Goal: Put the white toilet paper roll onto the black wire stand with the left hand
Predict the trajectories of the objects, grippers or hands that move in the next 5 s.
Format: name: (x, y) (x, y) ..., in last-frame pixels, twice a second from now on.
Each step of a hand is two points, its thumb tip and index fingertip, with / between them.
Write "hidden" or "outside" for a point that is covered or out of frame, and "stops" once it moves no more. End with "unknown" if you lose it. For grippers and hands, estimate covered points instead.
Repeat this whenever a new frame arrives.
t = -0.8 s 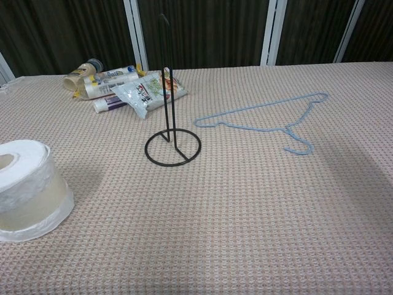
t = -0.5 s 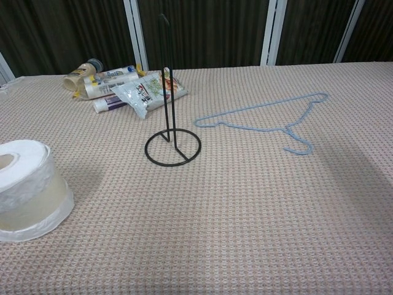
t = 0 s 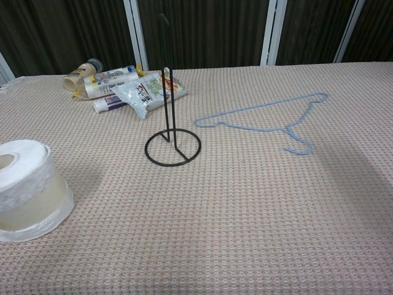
white toilet paper roll: (26, 190) (26, 190) (28, 186) (28, 182) (18, 161) (4, 72) hidden (95, 0) (125, 0) (152, 0) (160, 2)
left robot hand: outside outside (12, 192)/(12, 141) (20, 184)/(12, 138) (7, 161)/(7, 116) outside outside outside outside outside outside

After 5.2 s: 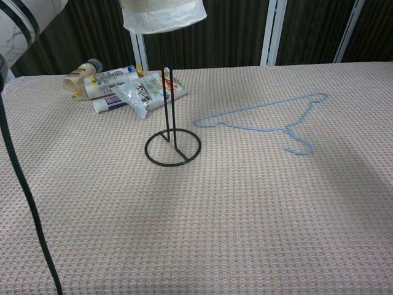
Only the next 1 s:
white toilet paper roll: (161, 2) (156, 14) (163, 121)

